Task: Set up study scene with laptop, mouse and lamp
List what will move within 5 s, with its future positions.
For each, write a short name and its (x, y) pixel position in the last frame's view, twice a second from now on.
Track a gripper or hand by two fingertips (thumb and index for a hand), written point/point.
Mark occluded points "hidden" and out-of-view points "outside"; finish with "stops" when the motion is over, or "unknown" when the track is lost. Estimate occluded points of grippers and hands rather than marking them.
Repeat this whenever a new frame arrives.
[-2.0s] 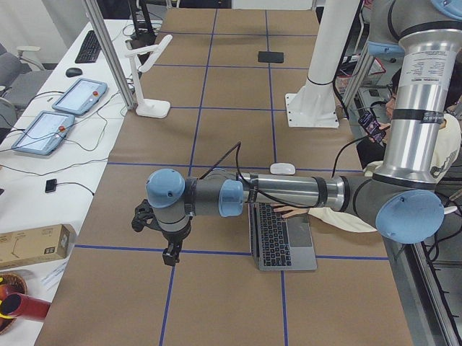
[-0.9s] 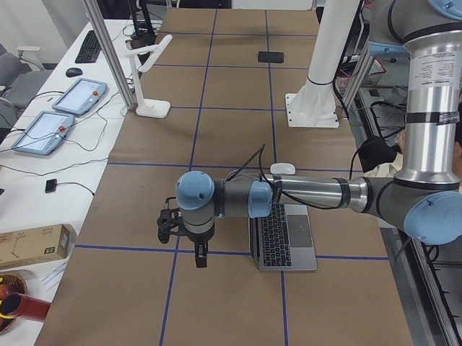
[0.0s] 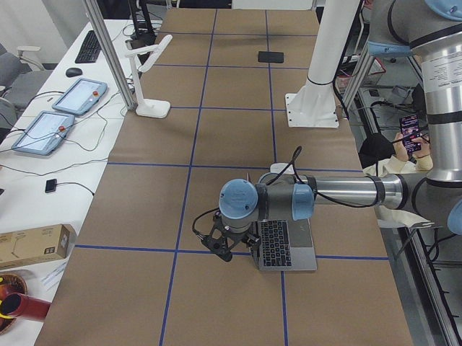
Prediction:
grey laptop: (281, 233) (281, 233) (281, 233) (281, 233) (281, 233) (273, 228) (259, 214) (238, 185) (216, 153) (209, 137) (203, 123)
hand on the left: (401, 141)/(399, 133) (403, 141)/(401, 132) (395, 149)/(389, 144) (385, 157)/(376, 156) (375, 166)/(364, 169) stops
hand on the right: (413, 140)/(423, 135) (416, 139)/(423, 127) (413, 140)/(419, 129) (409, 141)/(414, 132) (404, 143)/(410, 135) stops
robot's left gripper: (246, 245)/(224, 229) (261, 234)/(235, 226) (258, 216)/(232, 211) (266, 215)/(241, 211) (263, 215)/(247, 213) (250, 203)/(248, 203) (240, 189)/(239, 189) (216, 161)/(214, 160) (197, 121)/(195, 121) (191, 92)/(190, 92) (189, 78)/(188, 78)
robot's right gripper: (230, 10)/(230, 3) (230, 9)/(230, 3) (231, 9)/(230, 3) (231, 9)/(230, 3) (231, 9)/(230, 3) (232, 9)/(231, 3) (233, 9)/(232, 3) (236, 10)/(235, 4) (238, 10)/(238, 4) stops

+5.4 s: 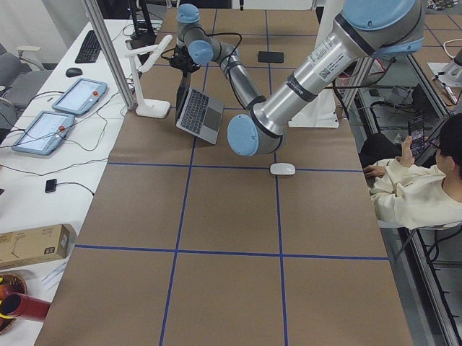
robot's left gripper: (186, 77)/(185, 76) (185, 81)/(184, 81) (182, 88)/(181, 87) (179, 92)/(178, 91) (183, 91)/(174, 86) (196, 98)/(182, 85) (201, 121)/(193, 105) (186, 144)/(186, 126) (184, 170)/(189, 150) (187, 191)/(194, 170) (188, 196)/(197, 174)
robot's right gripper: (242, 11)/(242, 5) (243, 11)/(243, 5) (243, 11)/(243, 5) (243, 11)/(243, 6) (243, 12)/(243, 6) (241, 12)/(241, 6) (239, 15)/(241, 10) (244, 22)/(248, 20) (250, 30)/(253, 27) (254, 36)/(256, 33) (262, 43)/(262, 41)

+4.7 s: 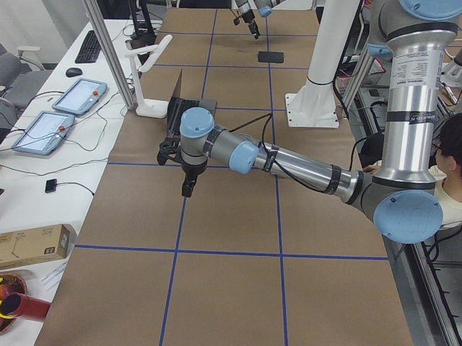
black mouse pad: (271, 57) (271, 57) (271, 57) (271, 57) (272, 59) (267, 58) (252, 52) (229, 45) (216, 43) (212, 48) (209, 53)
hand on the left: (375, 166)/(363, 169) (375, 166)/(363, 169) (375, 165)/(363, 169) (375, 162)/(363, 165) (380, 153)/(372, 156) (376, 161)/(366, 165) (375, 165)/(364, 169) stops
robot's left gripper: (189, 194)/(196, 173) (189, 197)/(197, 175) (188, 198)/(197, 176) (188, 198)/(197, 175) (188, 198)/(197, 175) (188, 198)/(197, 176) (188, 205)/(199, 182) (193, 213)/(203, 190) (193, 228)/(205, 204) (193, 238)/(205, 214) (195, 244)/(207, 218)
robot's right gripper: (258, 39)/(259, 37) (264, 47)/(264, 44) (270, 55)/(269, 51) (270, 57)/(269, 52) (270, 56)/(270, 55) (267, 53)/(267, 53) (249, 43)/(249, 43) (232, 37)/(232, 37) (218, 35)/(218, 35) (217, 43)/(217, 43) (214, 49)/(214, 49)

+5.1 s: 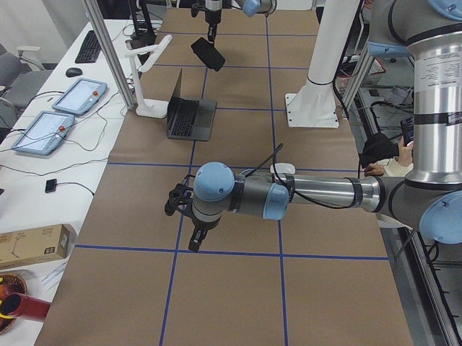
black mouse pad: (208, 54) (212, 81) (213, 91) stops
robot's left gripper: (196, 245)/(208, 219) (198, 246)/(209, 220) (202, 248)/(211, 221) (212, 240)/(214, 213) (220, 210)/(218, 186) (237, 177)/(233, 157) (252, 167)/(249, 149) (269, 164)/(268, 150) (278, 166)/(278, 152) (280, 175)/(280, 162) (281, 179)/(281, 167)
robot's right gripper: (213, 49)/(213, 49) (212, 53)/(213, 50) (212, 54)/(214, 45) (222, 56)/(223, 46) (231, 51)/(230, 40) (231, 40)/(228, 30) (229, 28)/(224, 19) (231, 22)/(225, 14) stops

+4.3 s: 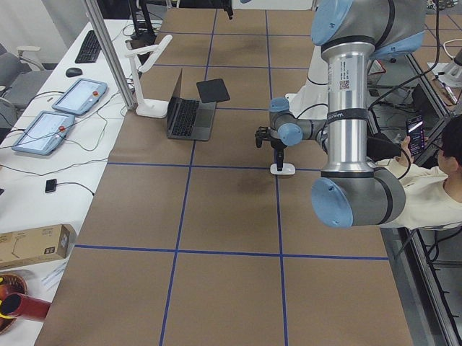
white computer mouse: (282, 169) (282, 170) (283, 171) (283, 172) (278, 156) (264, 137) (247, 116) (230, 94) (222, 85) (220, 86) (219, 89)
robot's left gripper: (279, 171)/(279, 158) (280, 179)/(281, 167) (281, 179)/(281, 168) (281, 178)/(282, 170) (278, 164)/(278, 155) (258, 136)/(259, 127) (241, 115)/(242, 106) (229, 100)/(230, 92) (220, 88)/(220, 81) (217, 87)/(217, 80) (219, 94)/(219, 87)

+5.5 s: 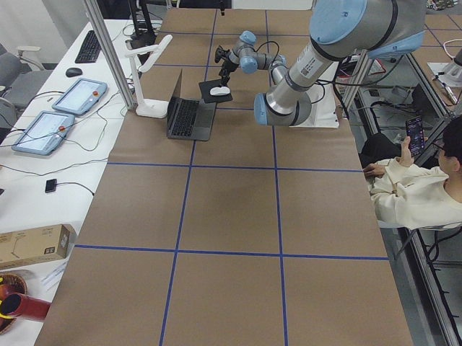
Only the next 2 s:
robot's left gripper: (219, 87)/(220, 76) (220, 89)/(222, 78) (212, 110)/(216, 99) (199, 146)/(204, 133) (189, 186)/(197, 169)

